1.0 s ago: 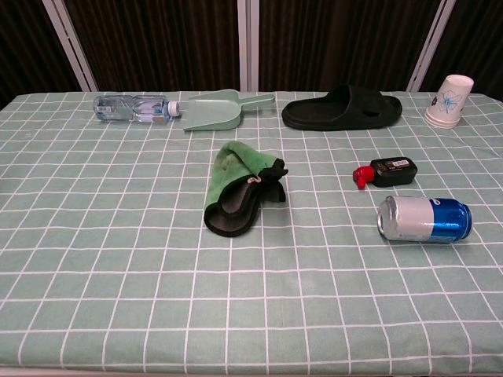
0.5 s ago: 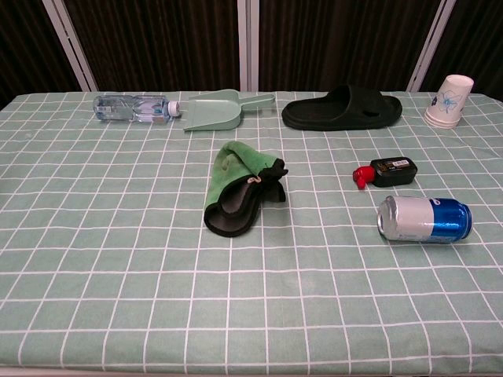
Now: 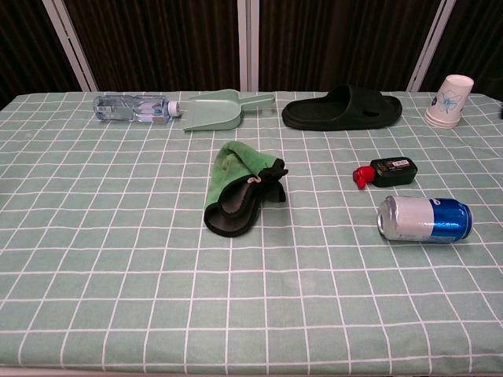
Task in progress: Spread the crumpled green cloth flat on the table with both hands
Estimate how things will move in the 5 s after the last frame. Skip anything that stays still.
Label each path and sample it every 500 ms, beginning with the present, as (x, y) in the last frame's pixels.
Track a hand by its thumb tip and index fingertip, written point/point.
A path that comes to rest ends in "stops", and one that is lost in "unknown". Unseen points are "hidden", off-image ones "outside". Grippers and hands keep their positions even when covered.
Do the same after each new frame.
green cloth with black trim: (241, 187) (241, 187) (240, 187) (239, 184) (235, 165) (222, 124) (199, 116) (179, 106) (171, 99) (164, 104) (169, 102)
left robot hand: outside outside outside outside outside (29, 117)/(47, 56) (69, 139)/(84, 90) (112, 147)/(121, 111) (141, 149)/(141, 126) (149, 154)/(143, 132) (133, 145)/(136, 128)
right robot hand: outside (317, 174)/(301, 142) (262, 176)/(248, 150) (241, 161)/(229, 148) (220, 96)/(216, 99) (205, 8)/(200, 13) (155, 17)/(149, 20) (123, 8)/(120, 13) (125, 0)/(121, 3) (122, 0)/(118, 2) (151, 0)/(146, 1)

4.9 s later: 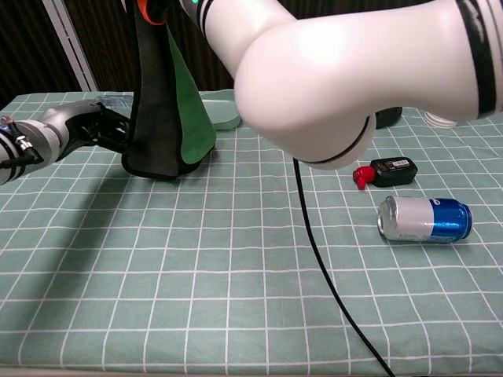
green cloth with black trim: (167, 104) (177, 94) (185, 90) (179, 59) (158, 116) (144, 156) (140, 179) (142, 199) (159, 230) (163, 237) (163, 237)
left robot hand: (141, 150)/(142, 134) (99, 123)/(109, 103) (72, 64)/(85, 45) (64, 21)/(71, 4) (45, 96)/(39, 83) (35, 153)/(17, 142) (19, 183)/(3, 172) (19, 223)/(23, 208) (25, 253)/(72, 188) (20, 221)/(62, 144) outside
right robot hand: (140, 0)/(135, 2) (195, 0)/(189, 0) (240, 0)/(233, 0) (248, 0)/(240, 0) (224, 76)/(218, 68) (215, 132)/(203, 124) (213, 167)/(198, 159) (225, 203)/(210, 191) (244, 269)/(201, 205) (282, 240)/(239, 147) (480, 165)/(454, 100)

